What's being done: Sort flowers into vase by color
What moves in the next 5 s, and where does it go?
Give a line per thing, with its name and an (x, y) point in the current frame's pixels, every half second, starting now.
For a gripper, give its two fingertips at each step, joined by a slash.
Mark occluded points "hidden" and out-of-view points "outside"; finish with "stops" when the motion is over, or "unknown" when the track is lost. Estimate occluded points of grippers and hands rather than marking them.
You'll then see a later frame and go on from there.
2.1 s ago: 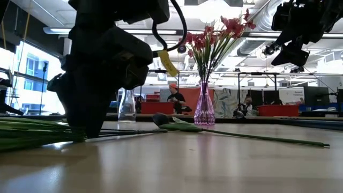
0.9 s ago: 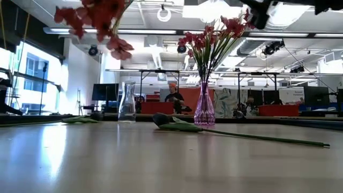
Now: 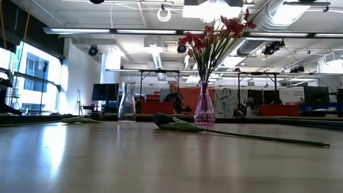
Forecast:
red flower bunch: hidden (154, 4) (160, 3) (160, 3) (159, 3) (160, 3) (162, 4) (169, 5) hidden (227, 10) (199, 16)
robot's left gripper: outside outside outside outside outside outside outside outside (132, 6)/outside (133, 23)/(133, 8) (132, 27)/(133, 14)
robot's right gripper: outside outside outside outside outside outside outside outside outside outside (201, 5)/(201, 5)

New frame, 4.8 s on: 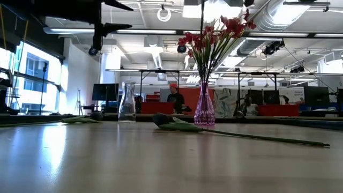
red flower bunch: (203, 13) (195, 19) (195, 17) (195, 17) (195, 18) (195, 20) (196, 23) (198, 30) (199, 40) (196, 40) (195, 35)
robot's right gripper: outside (195, 18)/(195, 18) (199, 35)/(199, 35) (200, 38)/(200, 38) (197, 42)/(197, 42) (197, 35)/(197, 35) (198, 45)/(198, 45) (204, 63)/(204, 63) (204, 70)/(204, 70) (199, 71)/(201, 71) (197, 57)/(205, 59)

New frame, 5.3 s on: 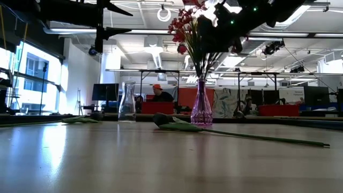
red flower bunch: (195, 33) (195, 32) (195, 38) (196, 43) (194, 45) stops
robot's left gripper: (132, 30)/(133, 17) (131, 32)/(133, 20) (132, 32)/(133, 20) (132, 32)/(133, 20) (132, 32)/(133, 20) (132, 32)/(133, 20) (132, 28)/(133, 15) (136, 10)/outside (83, 56)/(88, 53) (60, 99)/(65, 101) (63, 112)/(67, 114)
robot's right gripper: (197, 49)/(204, 52) (194, 44)/(200, 47) (199, 48)/(199, 48) (205, 59)/(205, 59) (204, 60)/(204, 60) (200, 47)/(208, 51) (213, 15)/(218, 27) outside outside/(217, 4) outside/(217, 6) outside/(218, 8)

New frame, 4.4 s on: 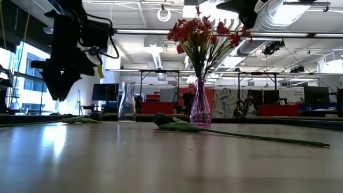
dark tulip: (71, 120) (71, 120) (71, 120) (71, 120) (71, 120) (76, 103) (97, 57) (119, 28) (130, 23) (132, 29) (131, 41)
robot's left gripper: (55, 98)/(61, 99) (63, 110)/(67, 112) (63, 117)/(66, 119) (62, 119)/(66, 121) (62, 120)/(65, 121) (69, 108)/(69, 108) (85, 64)/(85, 64) (133, 11)/(133, 11) (134, 16)/(134, 16) (137, 28)/(137, 28) (132, 52)/(132, 52)
robot's right gripper: outside/(217, 6) outside/(218, 7) outside/(217, 10) outside/(217, 11) outside/(218, 12) outside/(218, 12) outside/(218, 13) outside/(218, 15) outside/(217, 17) (214, 2)/(218, 20) (214, 3)/(218, 21)

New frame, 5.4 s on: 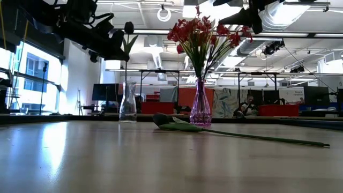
dark tulip: (128, 51) (127, 52) (128, 63) (129, 67) stops
dark tulip: (210, 130) (210, 130) (210, 130) (210, 130) (210, 130) (210, 130) (210, 130) (210, 130) (210, 130) (209, 121) (207, 106)
robot's left gripper: (128, 58)/(128, 58) (128, 59)/(129, 59) (123, 65)/(129, 62) (113, 57)/(119, 51) (111, 55)/(112, 41) (102, 42)/(105, 23) (95, 48)/(94, 33) (87, 45)/(81, 27) (90, 44)/(86, 26) (99, 42)/(99, 24) (112, 25)/(110, 6)
robot's right gripper: (214, 6)/(219, 22) (214, 6)/(219, 22) (214, 5)/(219, 22) (214, 5)/(219, 22) (217, 3)/(220, 25) (218, 43)/(220, 71) (208, 88)/(221, 99) (193, 117)/(208, 119) (196, 125)/(204, 125) (208, 140)/(214, 139) (222, 128)/(222, 128)

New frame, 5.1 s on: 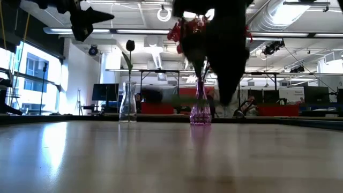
dark tulip: (206, 102) (216, 17) (164, 9) (146, 7) (148, 9) (147, 9) (148, 10) (150, 12) (142, 11) (118, 23) (130, 24)
robot's left gripper: (113, 18)/outside outside outside outside outside outside outside outside outside outside (134, 13)/(134, 13)
robot's right gripper: (225, 110)/(225, 110) (213, 2)/(213, 2) outside outside outside outside outside outside outside outside outside

